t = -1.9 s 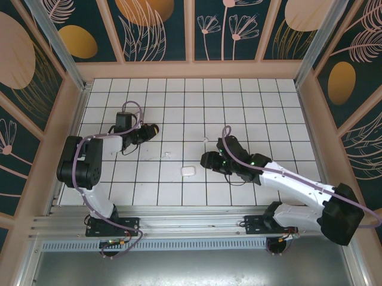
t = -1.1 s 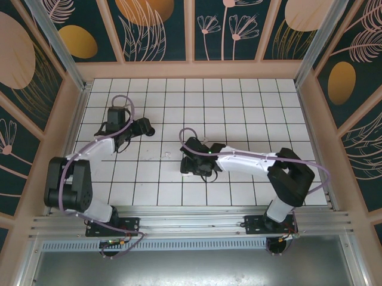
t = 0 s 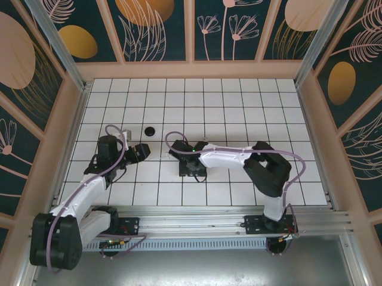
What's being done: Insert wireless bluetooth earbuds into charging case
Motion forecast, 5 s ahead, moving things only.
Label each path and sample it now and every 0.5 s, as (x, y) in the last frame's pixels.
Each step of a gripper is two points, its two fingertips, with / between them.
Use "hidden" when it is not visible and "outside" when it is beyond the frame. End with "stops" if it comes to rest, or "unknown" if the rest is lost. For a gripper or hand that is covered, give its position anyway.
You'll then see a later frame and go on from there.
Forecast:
white earbud charging case: hidden hidden hidden hidden hidden (179, 133) (179, 133) (180, 133) (180, 133) (181, 133) (190, 129)
robot's left gripper: (139, 150)/(149, 147) (163, 143)/(170, 146) (190, 143)/(196, 150) (197, 137)/(201, 141) (196, 138)/(197, 139) (180, 133)/(181, 134) (177, 133)/(178, 134) (180, 133)/(180, 133) (183, 134)/(183, 135) (182, 134)/(182, 134) (173, 126)/(176, 132)
robot's right gripper: (185, 171)/(197, 170) (191, 139)/(202, 142) (193, 137)/(203, 141) (192, 136)/(201, 140) (194, 134)/(204, 140) (198, 136)/(208, 140) (198, 138)/(204, 139) (196, 135)/(200, 134) (186, 133)/(188, 132) (187, 132)/(188, 132) (196, 131)/(197, 131)

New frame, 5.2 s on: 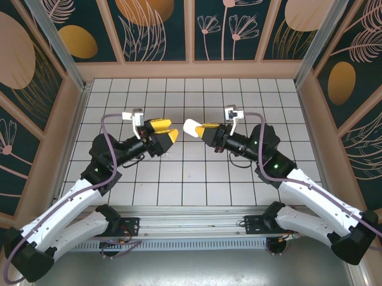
white earbud charging case: (193, 128) (187, 141) (186, 145) (187, 143) (188, 143) (185, 143) (181, 144) (169, 145) (157, 147) (150, 147) (148, 148)
robot's left gripper: (169, 121)/(176, 129) (178, 132)/(183, 144) (187, 141)/(189, 149) (186, 140)/(187, 147) (186, 145)/(186, 145) (183, 146)/(183, 146) (180, 146)/(181, 147) (169, 146)/(169, 147) (153, 151)/(154, 152) (146, 153)/(147, 154) (145, 153)/(146, 154)
robot's right gripper: (199, 126)/(200, 125) (193, 138)/(194, 136) (190, 143)/(191, 140) (193, 141)/(194, 138) (194, 140)/(195, 137) (191, 138)/(195, 132) (193, 133)/(198, 129) (198, 121)/(206, 119) (170, 140)/(178, 138) (162, 151)/(171, 149) (162, 154)/(171, 151)

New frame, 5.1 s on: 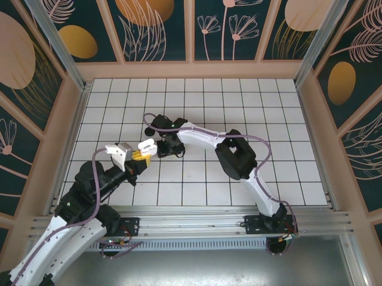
white earbud charging case: (148, 148) (147, 148) (149, 148) (155, 143) (162, 137) (161, 133) (161, 128) stops
robot's left gripper: (145, 154)/(146, 154) (145, 154)/(146, 154) (146, 154)/(147, 154) (153, 151)/(154, 151) (163, 140)/(164, 141) (163, 134)/(164, 134) (162, 133)/(162, 134) (161, 133)/(161, 134) (160, 134)/(161, 135) stops
robot's right gripper: (163, 154)/(171, 152) (166, 153)/(171, 152) (171, 148)/(175, 147) (179, 123)/(183, 123) (179, 115)/(183, 114) (171, 116)/(174, 116) (162, 123)/(165, 122) (159, 126)/(161, 125) (161, 127)/(163, 126) (159, 128)/(161, 128) (159, 132)/(162, 131)

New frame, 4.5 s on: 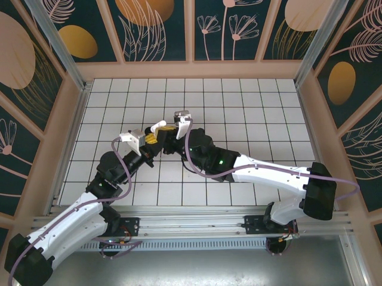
robot's right gripper: (159, 129)/(161, 128) (159, 132)/(162, 131) (157, 136)/(163, 133) (155, 139)/(163, 135) (158, 141)/(169, 136) (163, 137)/(174, 132) (167, 131)/(177, 127) (160, 135)/(169, 132) (157, 136)/(166, 133) (161, 136)/(164, 135) (165, 136)/(166, 135)

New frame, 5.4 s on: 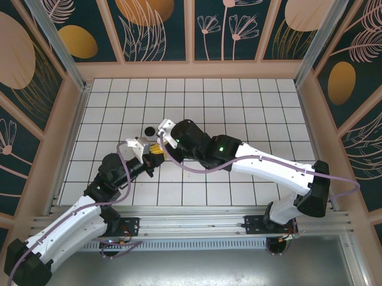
white earbud charging case: (162, 141) hidden hidden hidden hidden hidden hidden hidden hidden hidden (167, 148)
robot's left gripper: (164, 147)/(165, 148) (166, 151)/(167, 152) (167, 153)/(168, 154) (168, 156)/(168, 157) (170, 160)/(170, 161) (170, 160)/(170, 161) (169, 160)/(170, 161) (169, 160)/(169, 160) (168, 159)/(169, 160) (168, 159)/(169, 160) (167, 154)/(167, 155)
robot's right gripper: (167, 141)/(168, 139) (167, 148)/(168, 146) (170, 146)/(171, 144) (169, 153)/(170, 151) (171, 159)/(171, 156) (169, 161)/(170, 157) (168, 162)/(169, 153) (168, 162)/(169, 151) (168, 162)/(169, 150) (168, 161)/(168, 156) (169, 152)/(172, 143)

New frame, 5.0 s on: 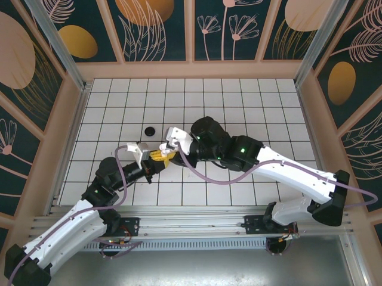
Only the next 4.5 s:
white earbud charging case: (168, 148) (164, 142) (155, 144) (151, 145) (150, 145) (149, 146) (149, 146) (149, 145) (150, 145) (155, 147)
white wireless earbud: hidden (190, 192) (190, 192) hidden hidden (184, 181) hidden hidden (187, 171) hidden
robot's left gripper: (167, 154)/(167, 155) (162, 148)/(163, 148) (154, 149)/(155, 149) (150, 151)/(151, 151) (149, 151)/(150, 151) (148, 151)/(149, 151) (148, 151)/(149, 151) (149, 151)/(150, 151) (150, 151)/(151, 151) (154, 152)/(155, 153)
robot's right gripper: (169, 153)/(172, 144) (192, 133)/(198, 128) (196, 181)/(199, 179) (191, 201)/(191, 201) (188, 181)/(188, 181) (183, 165)/(186, 164) (180, 187)/(181, 187) (186, 178)/(186, 178) (189, 155)/(189, 155) (182, 168)/(189, 170)

